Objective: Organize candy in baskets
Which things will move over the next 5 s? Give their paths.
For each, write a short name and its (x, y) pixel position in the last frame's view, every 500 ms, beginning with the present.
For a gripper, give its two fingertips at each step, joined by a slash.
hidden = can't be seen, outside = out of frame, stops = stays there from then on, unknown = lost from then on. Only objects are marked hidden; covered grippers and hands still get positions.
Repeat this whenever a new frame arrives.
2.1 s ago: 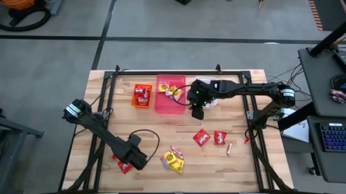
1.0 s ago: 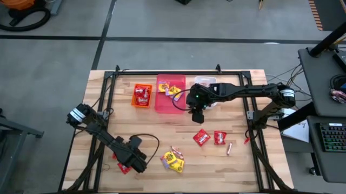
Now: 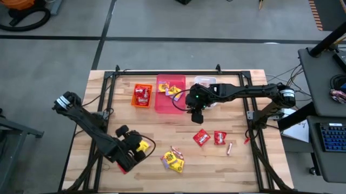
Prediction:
yellow candy packet: (142, 146) (142, 145) (142, 145) (142, 143) (145, 136) (148, 136) (151, 137) stops
robot's left gripper: (141, 139)/(141, 139) (144, 144)/(146, 148) (142, 143)/(144, 150) (143, 145)/(144, 147) (146, 139)/(146, 139) (149, 143)/(149, 143) (150, 140)/(150, 140) (151, 140)/(151, 140) (152, 139)/(152, 139) stops
robot's right gripper: (188, 112)/(188, 108) (187, 112)/(187, 108) (187, 113)/(187, 108) (186, 112)/(186, 108) (177, 115)/(177, 110) (171, 127)/(169, 122) (165, 133)/(163, 127) (156, 137)/(153, 128) (155, 138)/(151, 129) (155, 138)/(151, 129) (154, 135)/(153, 134)

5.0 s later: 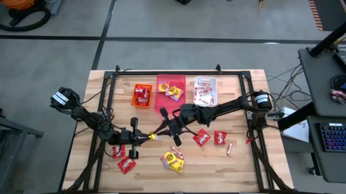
yellow candy packet: (153, 136) (153, 133) (158, 122) (163, 106) (166, 99) stops
robot's left gripper: (153, 137)/(153, 137) (152, 131)/(153, 134) (150, 126)/(151, 131) (147, 120)/(149, 125) (147, 120)/(149, 125) (154, 132)/(155, 137) (141, 144)/(144, 148) (126, 153)/(130, 157) (119, 149)/(123, 152) (120, 151)/(124, 155) (126, 155)/(127, 155)
robot's right gripper: (154, 135)/(153, 134) (155, 131)/(155, 131) (160, 120)/(160, 120) (170, 93)/(170, 93) (165, 96)/(167, 92) (169, 109)/(170, 104) (183, 132)/(184, 126) (196, 144)/(196, 138) (194, 142)/(194, 135) (190, 143)/(190, 136) (181, 142)/(180, 135)

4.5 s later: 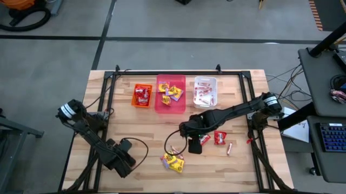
red candy packet: hidden hidden hidden (150, 144) (155, 140) (155, 140) (157, 139) (151, 121) (144, 103) (141, 92) (142, 93)
robot's left gripper: (120, 151)/(124, 155) (126, 155)/(127, 155) (139, 153)/(139, 153) (148, 145)/(148, 145) (154, 141)/(154, 141) (154, 141)/(154, 141) (156, 140)/(156, 140) (157, 133)/(157, 133) (146, 102)/(146, 102) (142, 97)/(142, 97) (144, 100)/(144, 100)
robot's right gripper: (190, 143)/(190, 136) (181, 142)/(180, 135) (164, 144)/(162, 137) (160, 144)/(158, 136) (162, 145)/(160, 136) (164, 145)/(161, 136) (166, 143)/(163, 134) (169, 142)/(167, 133) (172, 137)/(171, 128) stops

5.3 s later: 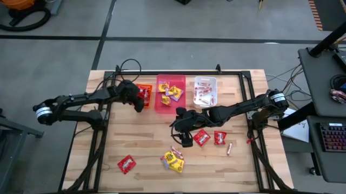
robot's left gripper: (143, 100)/(144, 101) (139, 93)/(142, 96) (146, 96)/(148, 99) (148, 100)/(149, 104) (147, 112)/(147, 116) (147, 111)/(146, 116) (145, 115)/(144, 120) (137, 115)/(136, 120) (136, 116)/(135, 121) (138, 114)/(137, 119) (138, 115)/(137, 119)
robot's right gripper: (171, 135)/(170, 127) (171, 133)/(170, 124) (172, 109)/(175, 104) (190, 122)/(194, 118) (186, 118)/(190, 113) (184, 108)/(187, 103) (196, 106)/(199, 101) (184, 104)/(185, 99) (180, 107)/(181, 102) (192, 125)/(195, 121) (221, 133)/(227, 129)

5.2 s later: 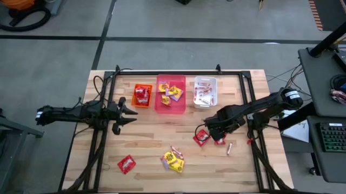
robot's right gripper: (224, 135)/(231, 131) (229, 150)/(236, 147) (228, 151)/(235, 149) (230, 149)/(230, 149) (232, 143)/(233, 143) (205, 111)/(206, 111) (203, 89)/(204, 89) stops

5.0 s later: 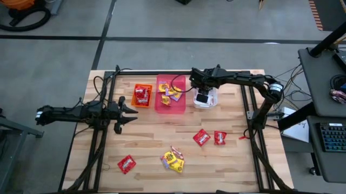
red candy packet: (126, 164) (126, 164) (126, 164) (126, 164) (126, 164) (126, 164) (126, 164) (130, 160) (137, 153) (143, 141) (145, 115)
robot's left gripper: (138, 113)/(138, 118) (138, 113)/(138, 118) (139, 113)/(138, 118) (142, 117)/(141, 121) (144, 132)/(144, 135) (131, 151)/(133, 155) (123, 161)/(124, 169) (123, 161)/(124, 165) (126, 160)/(126, 160) (143, 144)/(143, 144) (142, 116)/(142, 116)
robot's right gripper: (202, 90)/(203, 86) (193, 92)/(193, 89) (191, 121)/(192, 119) (196, 139)/(197, 136) (205, 137)/(207, 133) (204, 139)/(206, 134) (202, 139)/(203, 134) (199, 139)/(200, 134) (185, 142)/(185, 136) (170, 129)/(171, 122) (166, 98)/(169, 92)

